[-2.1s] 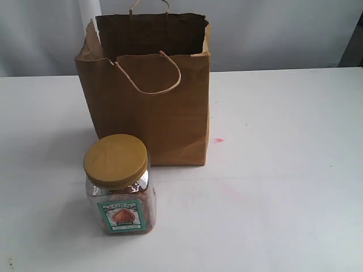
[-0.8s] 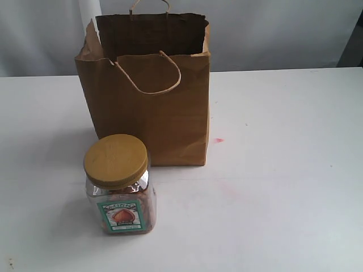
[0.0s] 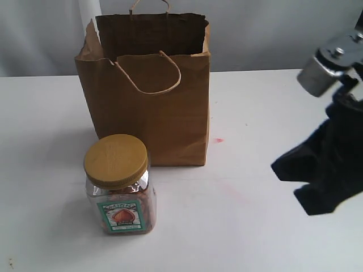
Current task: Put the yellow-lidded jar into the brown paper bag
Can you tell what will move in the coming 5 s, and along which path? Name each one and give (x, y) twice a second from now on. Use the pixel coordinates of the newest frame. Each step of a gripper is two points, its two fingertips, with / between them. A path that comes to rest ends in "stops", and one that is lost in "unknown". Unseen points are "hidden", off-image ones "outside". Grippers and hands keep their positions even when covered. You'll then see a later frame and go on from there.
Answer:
yellow-lidded jar: (120, 185) (120, 185) (120, 185) (120, 185) (120, 185) (120, 185) (120, 185) (120, 185) (120, 185) (120, 185) (112, 176)
robot's right gripper: (282, 164)/(282, 164) (175, 146)/(175, 146) (86, 139)/(86, 139) (103, 142)/(103, 142) (84, 158)/(119, 127) (72, 168)/(128, 121) (66, 161)/(133, 125) (84, 173)/(144, 138) (86, 181)/(145, 147) (87, 183)/(145, 148) (86, 183)/(140, 151)

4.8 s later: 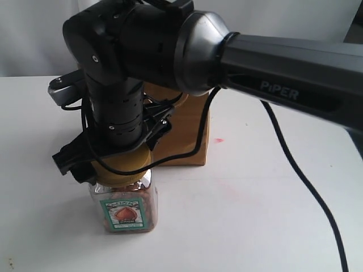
yellow-lidded jar: (123, 183) (96, 166) (74, 129) hidden hidden (130, 0) (128, 15) (136, 38) (157, 60) hidden hidden
brown paper bag: (147, 91) (147, 91) (147, 91) (147, 91) (147, 91) (147, 91) (147, 91) (147, 91) (147, 91) (155, 90) (162, 89)
robot's right gripper: (91, 180)/(143, 148) (56, 171)/(123, 142) (21, 83)/(122, 64) outside outside outside outside (88, 27)/outside (124, 41)/(175, 22) (131, 73)/(175, 55) (132, 89)/(173, 69)

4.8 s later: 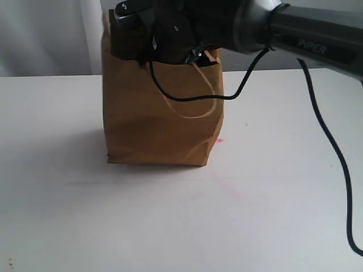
brown paper bag: (161, 89) (164, 88) (166, 88) (165, 88) (164, 88) (158, 90) (153, 91) (155, 90) (153, 90) (151, 90) (150, 90)
robot's right gripper: (131, 84)/(173, 64) (131, 88)/(171, 69) (130, 88)/(171, 68) (129, 87)/(170, 67) (129, 86)/(170, 66) (126, 85)/(171, 63) (126, 83)/(171, 61) (143, 53)/(188, 34) (195, 37)/(195, 37) (233, 107)/(233, 107) (258, 222)/(258, 222)

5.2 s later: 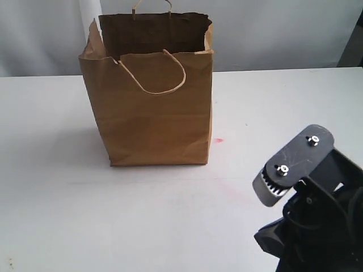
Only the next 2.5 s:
robot's right gripper: (265, 237)/(265, 237) (243, 157)/(243, 157) outside outside outside outside

